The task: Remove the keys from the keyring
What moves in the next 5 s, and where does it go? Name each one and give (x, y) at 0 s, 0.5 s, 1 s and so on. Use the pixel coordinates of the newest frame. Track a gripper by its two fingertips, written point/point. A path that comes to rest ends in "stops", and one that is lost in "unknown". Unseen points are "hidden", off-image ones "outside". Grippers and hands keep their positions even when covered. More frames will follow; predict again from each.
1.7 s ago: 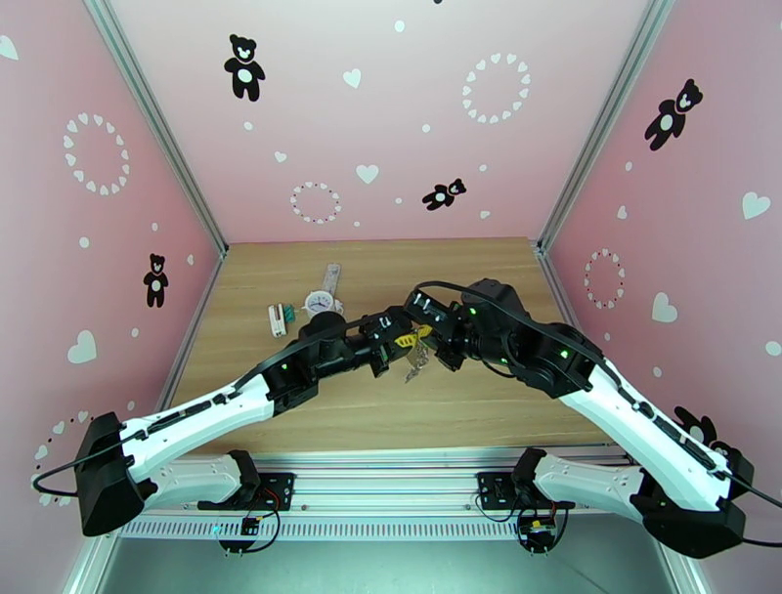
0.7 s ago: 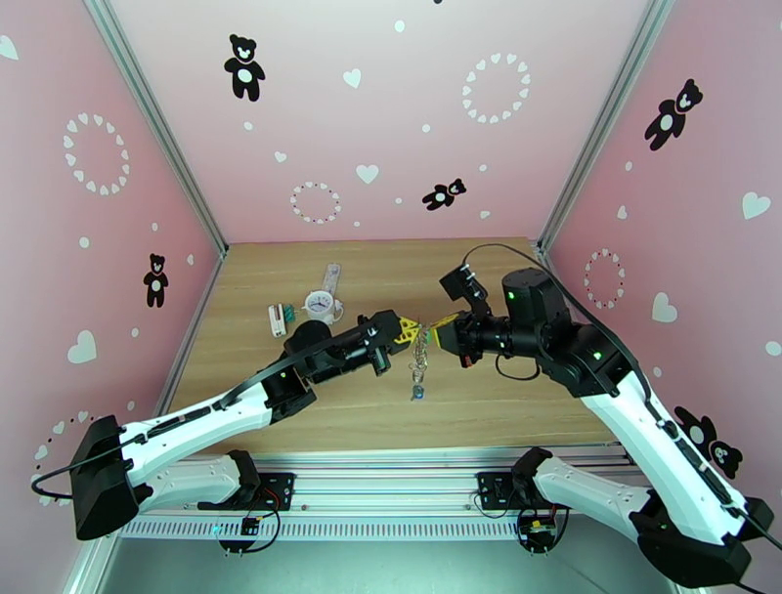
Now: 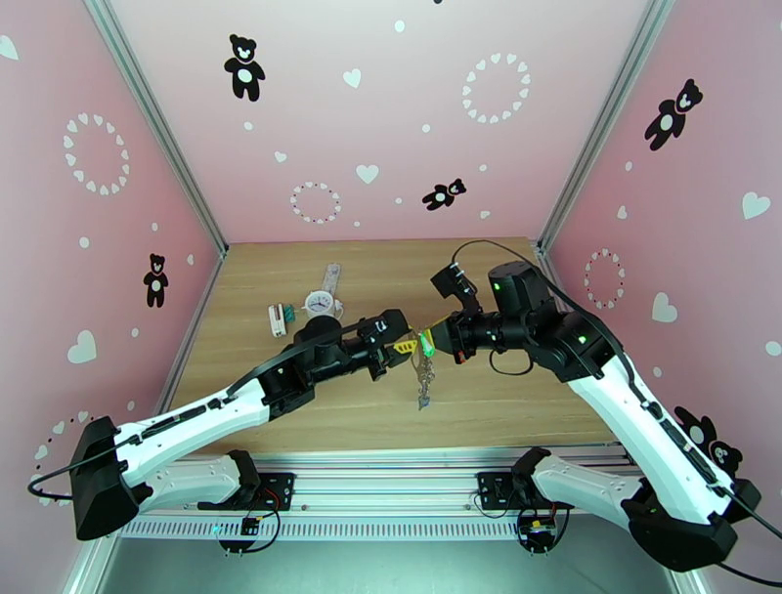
metal keyring plate with rings: (423, 364) (421, 361) (421, 360) (424, 362) (427, 364) (429, 361) (431, 356) (433, 352) (436, 350) (436, 350) (435, 342)
key with blue head: (423, 401) (424, 399) (425, 395) (426, 386) (427, 377) (433, 384) (438, 391) (449, 385) (460, 379) (457, 385) (455, 373)
left gripper: (418, 343)/(413, 331) (422, 341)/(418, 331) (425, 339)/(422, 331) (425, 337)/(422, 331) (425, 335)/(423, 330) (424, 334)/(422, 331) (422, 330)/(421, 327) (423, 325)/(422, 322) (426, 323)/(424, 320) stops

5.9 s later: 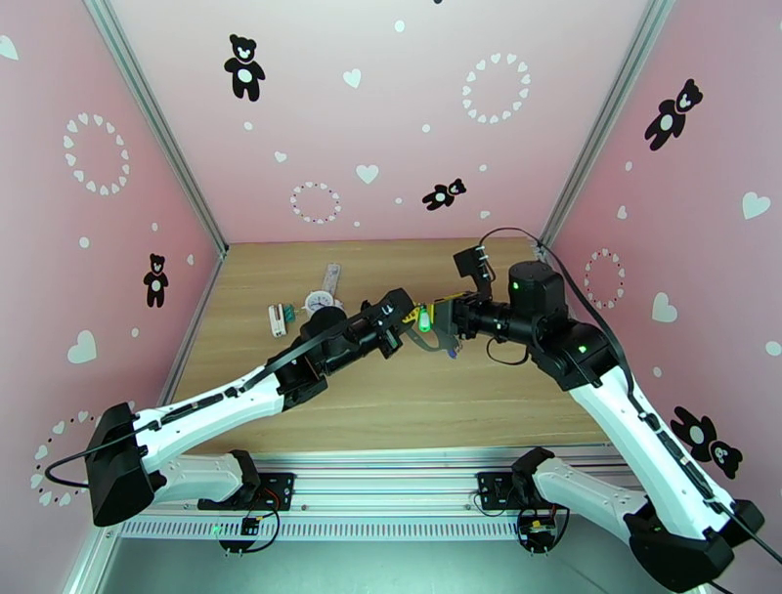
metal keyring plate with rings: (433, 328) (433, 328) (433, 328) (434, 331) (437, 335) (439, 339) (439, 339) (437, 338) (431, 341) (426, 347) (418, 352)
key with yellow tag: (431, 313) (431, 312) (430, 312) (433, 314) (437, 318) (439, 321) (437, 324) (435, 323) (432, 325) (431, 330) (433, 334)
key with blue head: (452, 352) (445, 356) (445, 361) (449, 365) (452, 369) (454, 372) (453, 373) (452, 372) (448, 370) (439, 374) (428, 375)
left gripper: (422, 308)/(420, 306) (423, 309)/(421, 307) (423, 309)/(422, 307) (425, 311)/(424, 308) (428, 313)/(427, 310) (430, 314)/(429, 312) (430, 315)/(429, 313) (430, 316)/(428, 313) (426, 321)/(420, 314) (420, 328)/(408, 313) (425, 340)/(412, 318)
right gripper: (425, 306)/(426, 309) (425, 306)/(426, 309) (424, 306)/(425, 309) (427, 307)/(428, 311) (431, 309)/(432, 313) (434, 311)/(435, 315) (432, 313)/(433, 317) (428, 315)/(430, 318) (427, 317)/(428, 321) (425, 320)/(426, 324) (425, 324)/(426, 328)

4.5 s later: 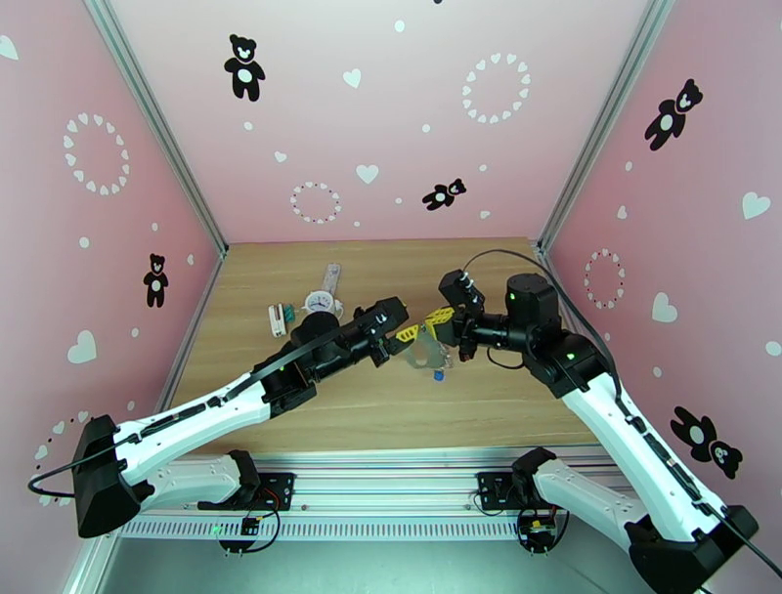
key with blue head: (439, 374) (428, 375) (403, 372) (436, 374) (414, 378) (402, 364) (434, 383) (412, 378) (416, 381) (430, 373) (422, 378)
left gripper: (420, 328)/(408, 313) (425, 340)/(412, 318) (433, 345)/(419, 321) (430, 339)/(419, 319) (429, 335)/(419, 318) (426, 330)/(420, 319) (428, 337)/(418, 317) (431, 343)/(421, 316) (432, 340)/(423, 315) (429, 339)/(419, 316) (428, 334)/(418, 313)

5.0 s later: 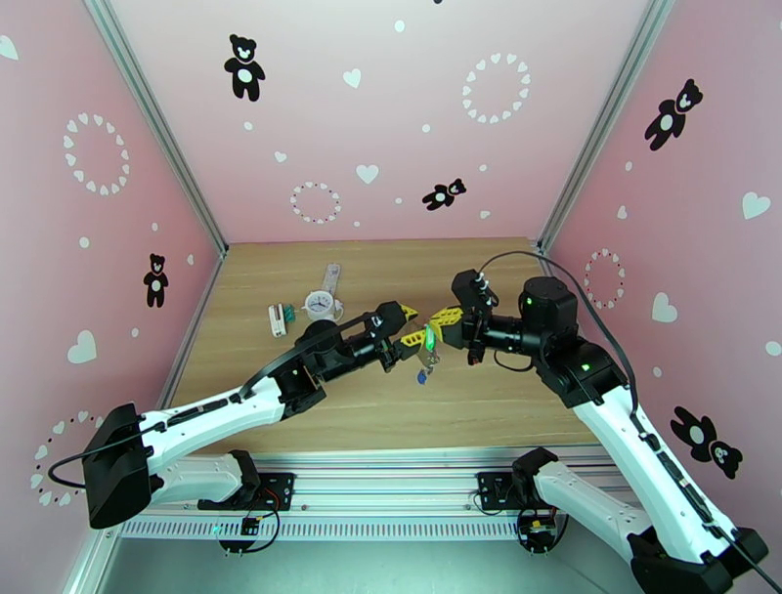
key with green tag: (429, 337) (435, 335) (434, 332) (433, 332) (433, 331) (433, 331) (434, 335) (436, 338) (435, 337) (433, 334) (435, 323)
key with blue head: (422, 378) (431, 373) (414, 373) (425, 372) (419, 366) (419, 360) (421, 364) (423, 369) (424, 375) (424, 383) (424, 346)
left gripper: (428, 334)/(418, 313) (431, 337)/(423, 315) (434, 336)/(425, 313) (432, 332)/(426, 316) (431, 329)/(427, 318) (432, 327)/(429, 321) (432, 329)/(430, 324) (432, 331)/(431, 326) (431, 328)/(430, 324) (429, 324)/(428, 319) (422, 334)/(412, 309)

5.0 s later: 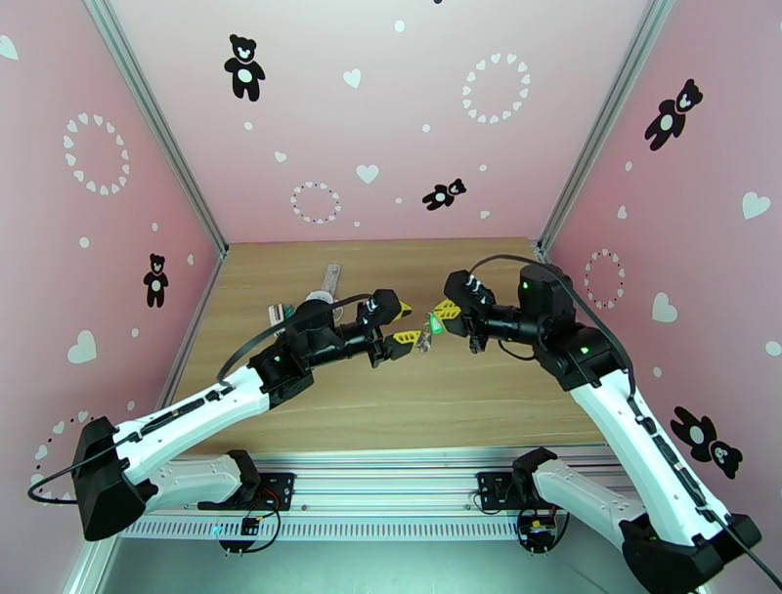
metal keyring plate with rings: (423, 334) (422, 350) (421, 347) (422, 343) (426, 339) stops
key with blue head: (424, 346) (415, 394) (413, 392) (415, 383) (420, 371) (423, 363) (419, 374) (427, 371) (419, 367) (422, 367) (427, 366)
left gripper: (422, 334)/(412, 309) (423, 330)/(415, 310) (424, 327)/(419, 313) (426, 326)/(421, 315) (427, 325)/(423, 316) (428, 324)/(424, 316) (429, 323)/(425, 315) (430, 321)/(427, 315) (430, 318)/(428, 313) (430, 317)/(428, 310) (429, 318)/(426, 307)

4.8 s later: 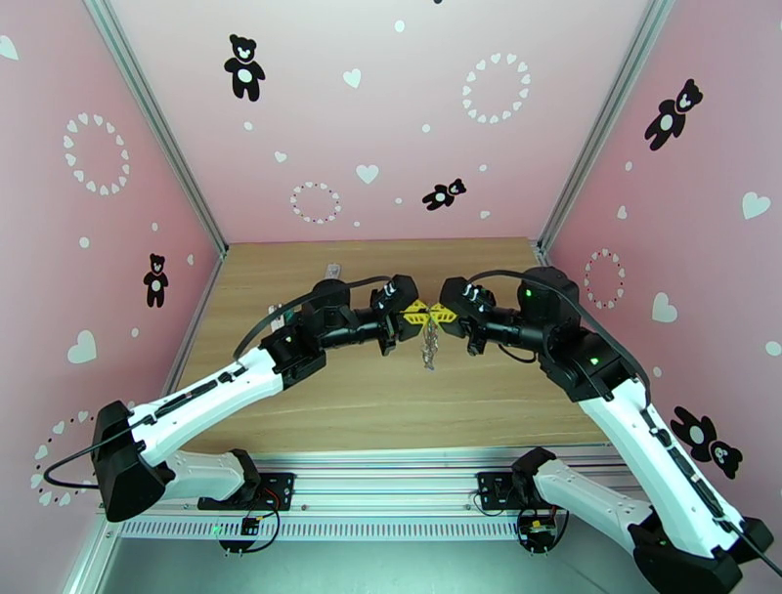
key with blue head: (429, 362) (424, 373) (424, 374) (430, 360) (436, 346) (420, 371) (420, 370) (422, 364) (424, 358) (421, 359) (429, 358)

